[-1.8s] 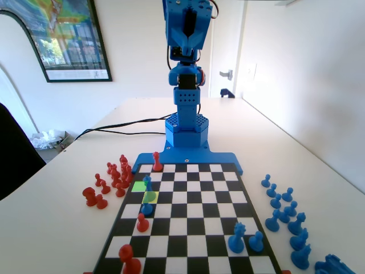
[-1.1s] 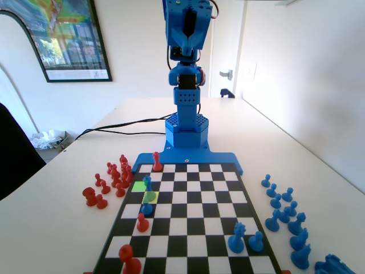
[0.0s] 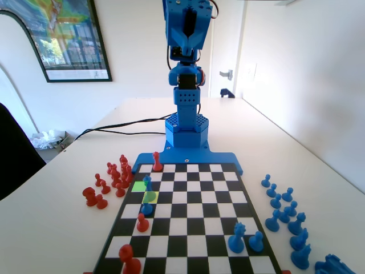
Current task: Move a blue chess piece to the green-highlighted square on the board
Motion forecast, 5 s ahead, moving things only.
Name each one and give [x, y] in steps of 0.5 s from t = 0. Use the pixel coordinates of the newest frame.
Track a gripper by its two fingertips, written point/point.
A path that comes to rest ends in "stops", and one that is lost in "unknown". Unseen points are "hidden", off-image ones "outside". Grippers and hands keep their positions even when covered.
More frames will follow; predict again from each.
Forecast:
gripper: [183, 68]/[183, 68] [184, 57]/[184, 57] [147, 91]/[147, 91] [133, 140]/[133, 140] [143, 168]/[149, 168] [143, 175]/[151, 175] [145, 185]/[152, 185] [142, 191]/[150, 191] [146, 195]/[154, 195] [149, 195]/[157, 195] [146, 198]/[154, 198]

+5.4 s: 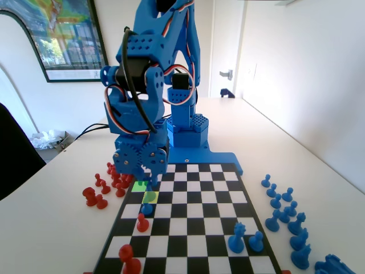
tall blue chess piece: [149, 189] [148, 188] [143, 179] [140, 174] [139, 175] [139, 176] stops
gripper: [147, 197]/[152, 197] [147, 192]/[150, 192] [147, 177]/[150, 176] [137, 180]/[140, 180] [139, 181]/[141, 181] [138, 182]/[141, 182] [139, 183]/[142, 182] [138, 184]/[143, 184] [139, 180]/[146, 180] [130, 156]/[130, 156] [154, 115]/[154, 115]

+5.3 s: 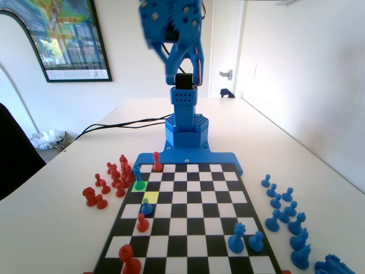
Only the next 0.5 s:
gripper: [175, 87]/[175, 87] [186, 84]/[186, 84]

